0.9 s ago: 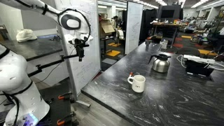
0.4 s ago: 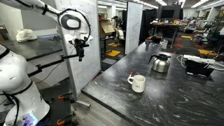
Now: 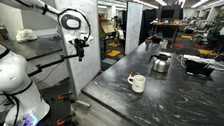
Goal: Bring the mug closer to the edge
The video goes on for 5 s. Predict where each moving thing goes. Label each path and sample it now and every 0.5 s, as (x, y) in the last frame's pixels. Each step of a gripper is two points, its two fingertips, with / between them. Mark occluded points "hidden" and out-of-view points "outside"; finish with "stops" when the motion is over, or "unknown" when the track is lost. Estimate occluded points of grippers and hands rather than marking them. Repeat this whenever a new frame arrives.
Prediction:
gripper: (81, 61)/(78, 56) (84, 61)/(81, 57) (103, 60)/(99, 55) (122, 57)/(118, 52) (131, 66)/(128, 61) (135, 75)/(132, 69) (137, 81)/(135, 73) (135, 85)/(134, 78) (136, 84)/(136, 78) (137, 86)/(137, 79) (137, 85)/(137, 81)

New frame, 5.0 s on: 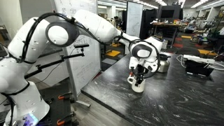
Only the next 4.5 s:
white ceramic mug: (138, 84) (135, 81) (129, 82) (120, 85) (113, 88) stops
gripper: (137, 85)/(137, 81) (136, 82)/(136, 82) (131, 83)/(131, 83) (121, 86)/(121, 86) (113, 90)/(113, 89) (109, 92)/(110, 88) (108, 89)/(111, 81) (106, 75)/(108, 68) (105, 67)/(106, 62) (106, 66)/(106, 60)

